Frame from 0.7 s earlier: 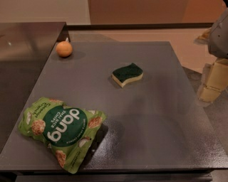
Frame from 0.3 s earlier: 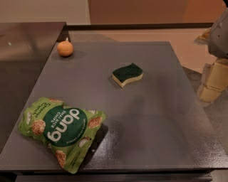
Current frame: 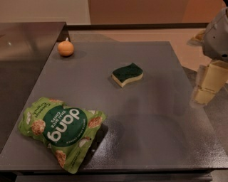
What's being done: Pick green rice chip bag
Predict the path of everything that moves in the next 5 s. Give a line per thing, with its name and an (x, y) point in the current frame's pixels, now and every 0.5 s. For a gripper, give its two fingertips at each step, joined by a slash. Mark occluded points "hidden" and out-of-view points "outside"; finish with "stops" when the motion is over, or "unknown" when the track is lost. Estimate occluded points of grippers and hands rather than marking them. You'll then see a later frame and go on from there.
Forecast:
green rice chip bag: (62, 129) (62, 129) (62, 129) (62, 129) (62, 129) (62, 129) (62, 129) (62, 128) (61, 126) (61, 122) (61, 114)
robot gripper: (196, 106)/(188, 43) (167, 117)/(157, 53) (136, 127)/(128, 62) (103, 137)/(100, 71) (77, 147)/(78, 82) (60, 156)/(64, 93) (56, 161)/(59, 102) (57, 155)/(60, 108) (59, 149)/(61, 115) (61, 140)/(62, 120) (62, 128)/(63, 114)

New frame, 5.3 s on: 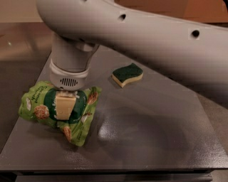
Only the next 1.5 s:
green rice chip bag: (61, 108) (61, 89) (60, 70) (60, 58)
robot gripper: (63, 120)/(63, 107) (65, 99)/(65, 87) (68, 79)/(67, 67) (70, 65)/(68, 54)

